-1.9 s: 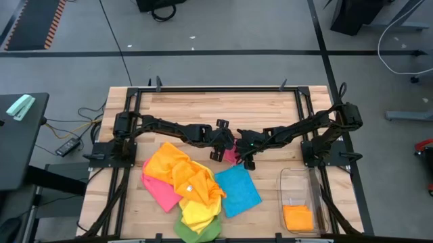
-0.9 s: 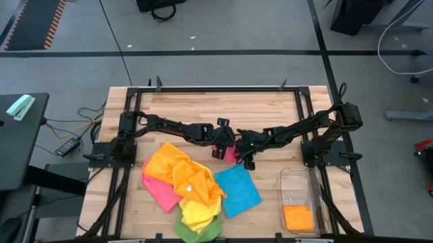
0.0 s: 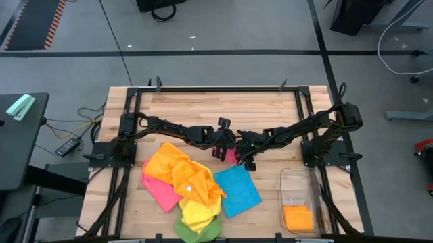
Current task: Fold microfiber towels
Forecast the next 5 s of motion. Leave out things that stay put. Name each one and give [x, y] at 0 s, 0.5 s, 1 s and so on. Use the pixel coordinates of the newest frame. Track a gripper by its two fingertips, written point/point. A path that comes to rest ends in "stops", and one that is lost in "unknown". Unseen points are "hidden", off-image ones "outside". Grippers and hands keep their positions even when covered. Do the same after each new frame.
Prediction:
robot's left gripper: [232, 136]/[231, 140] [233, 135]/[231, 140] [232, 136]/[231, 141] [232, 136]/[231, 142] [232, 136]/[231, 141] [232, 138]/[231, 139] [224, 147]/[224, 147] [219, 147]/[219, 148] [216, 149]/[216, 150] [216, 151]/[214, 153] [218, 149]/[216, 155]
robot's right gripper: [235, 158]/[235, 153] [236, 158]/[236, 152] [239, 145]/[240, 139] [235, 140]/[236, 135] [234, 142]/[235, 137] [234, 144]/[235, 139] [235, 149]/[235, 143] [235, 152]/[235, 146] stops

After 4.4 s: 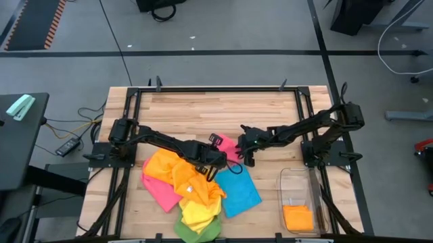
robot's left gripper: [216, 151]/[215, 153] [217, 149]/[215, 154] [220, 144]/[218, 152] [217, 142]/[216, 149] [216, 137]/[215, 143] [215, 139]/[215, 143] [213, 142]/[213, 146] [215, 144]/[215, 148] [217, 142]/[217, 146] [219, 141]/[220, 147] [220, 137]/[221, 146]

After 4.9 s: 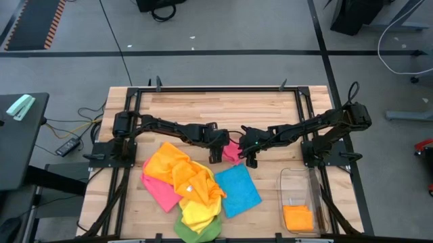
robot's left gripper: [220, 139]/[221, 149] [222, 135]/[223, 142] [222, 139]/[222, 140] [217, 144]/[217, 144] [214, 152]/[214, 152] [210, 158]/[210, 158] [208, 158]/[208, 158] [209, 158]/[209, 159] [204, 160]/[204, 161] [204, 160]/[203, 161] [206, 152]/[206, 153]
robot's right gripper: [238, 155]/[238, 149] [238, 155]/[238, 149] [238, 155]/[238, 149] [238, 155]/[238, 149] [237, 155]/[238, 150] [236, 156]/[236, 150] [231, 161]/[230, 155] [230, 162]/[229, 156] [231, 161]/[231, 155] [233, 160]/[233, 155] [233, 156]/[233, 150]

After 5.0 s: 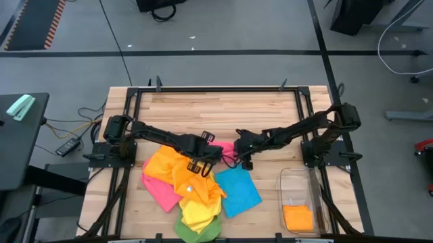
robot's left gripper: [206, 152]/[206, 153] [216, 153]/[216, 154] [216, 157]/[216, 157] [215, 157]/[215, 157] [215, 157]/[214, 157] [214, 155]/[214, 156] [214, 156]/[213, 157] [213, 152]/[213, 153] stops
robot's right gripper: [233, 156]/[233, 150] [228, 158]/[228, 153] [226, 160]/[225, 154] [226, 158]/[226, 153] [226, 156]/[226, 154] [227, 155]/[227, 153] [229, 157]/[229, 155] [226, 157]/[225, 151] [229, 153]/[228, 149] [231, 155]/[231, 152] [232, 155]/[231, 155]

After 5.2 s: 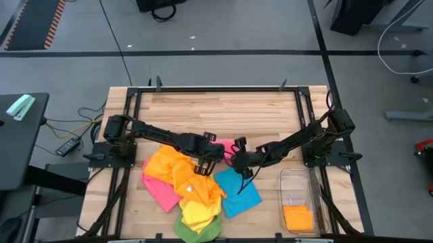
pink microfiber towel: [225, 152] [226, 153] [226, 153] [227, 154] [226, 154] [225, 154] [224, 153] [224, 146] [229, 137] [233, 132] [233, 132]
robot's left gripper: [212, 155]/[211, 156] [214, 156]/[213, 157] [215, 156]/[215, 157] [215, 158]/[215, 159] [219, 162]/[219, 162] [219, 150]/[219, 150] [218, 141]/[218, 141] [217, 136]/[217, 137] stops
robot's right gripper: [232, 157]/[232, 157] [234, 158]/[234, 158] [236, 163]/[235, 159] [238, 161]/[237, 154] [241, 161]/[240, 155] [232, 157]/[232, 151] [225, 156]/[224, 151] [220, 154]/[220, 149] [229, 133]/[231, 129] [236, 143]/[236, 137] [247, 145]/[242, 135]

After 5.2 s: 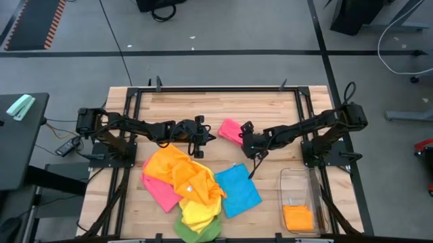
pink microfiber towel: [233, 132] [233, 132] [232, 132] [232, 134] [234, 140] [234, 148] [229, 151] [226, 151] stops
robot's left gripper: [216, 138]/[216, 138] [216, 138]/[216, 138] [216, 138]/[216, 139] [217, 137]/[217, 138] [226, 139]/[226, 140] [230, 150]/[230, 150] [226, 157]/[226, 158] [225, 157]/[225, 158] [224, 157]/[224, 158] [219, 156]/[219, 157] [226, 153]/[226, 153]
robot's right gripper: [248, 143]/[243, 135] [249, 142]/[243, 134] [244, 141]/[239, 134] [242, 142]/[242, 141] [241, 152]/[241, 151] [237, 156]/[237, 156] [233, 160]/[233, 160] [228, 151]/[227, 149] [226, 149]/[224, 142] stops

